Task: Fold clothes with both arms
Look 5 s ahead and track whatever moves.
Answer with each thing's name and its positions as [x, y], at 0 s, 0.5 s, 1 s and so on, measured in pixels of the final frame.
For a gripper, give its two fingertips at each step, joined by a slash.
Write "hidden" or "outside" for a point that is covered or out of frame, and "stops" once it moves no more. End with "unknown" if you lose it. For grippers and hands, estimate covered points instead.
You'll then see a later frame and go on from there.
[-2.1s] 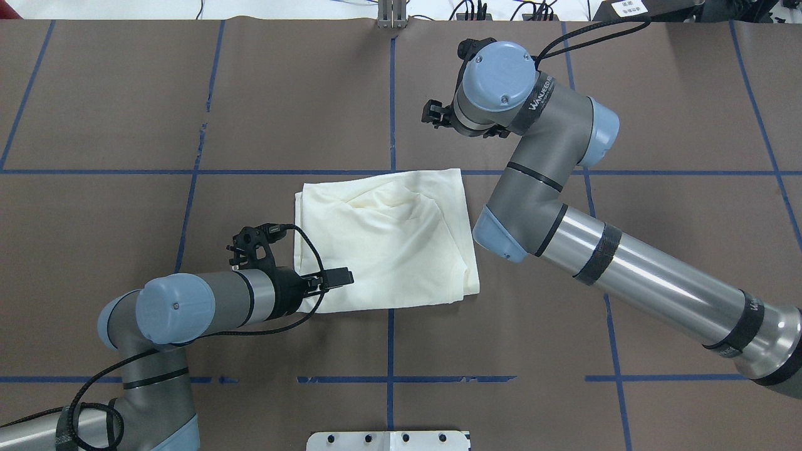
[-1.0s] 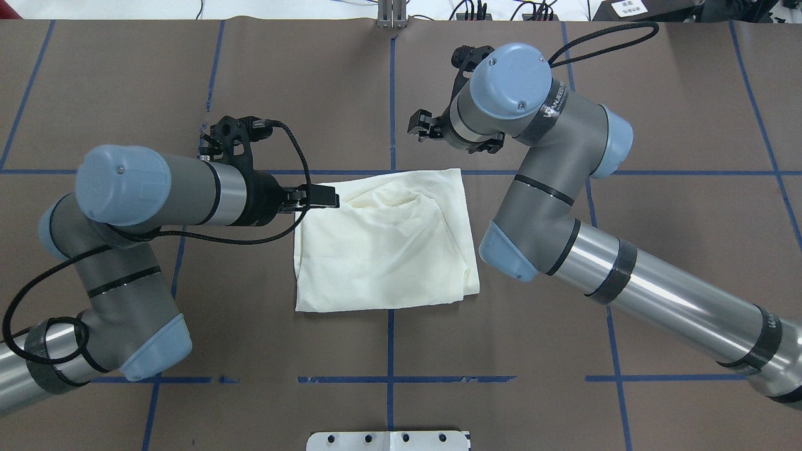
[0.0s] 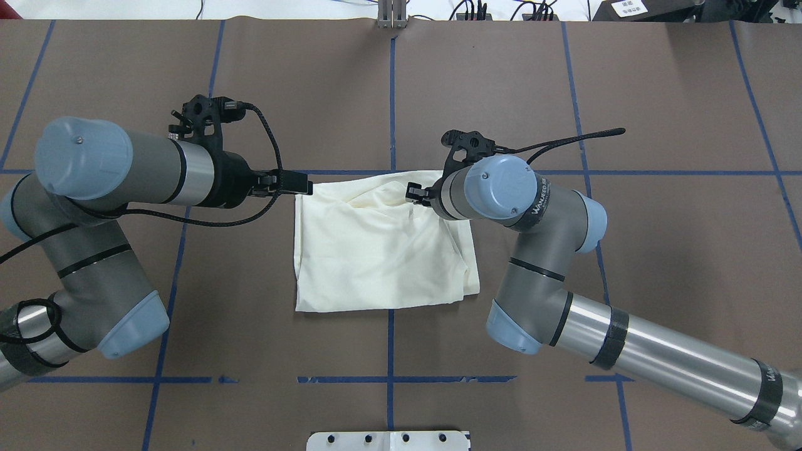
folded cream shirt: [385, 242] [385, 242] [385, 242] [394, 234] [403, 226] stops
robot's left gripper: [267, 190]/[310, 189] [267, 191]/[310, 189] [268, 191]/[311, 189] [268, 191]/[311, 189] [269, 192]/[312, 189] [269, 193]/[312, 189] [240, 187]/[289, 189] [98, 154]/[157, 176] outside outside outside
robot's right gripper: [418, 200]/[443, 206] [424, 201]/[445, 205] [430, 205]/[434, 205] [439, 195]/[440, 195] [460, 177]/[461, 178] [461, 146]/[487, 150] [531, 89]/[581, 88] [718, 73]/[768, 56] outside outside outside

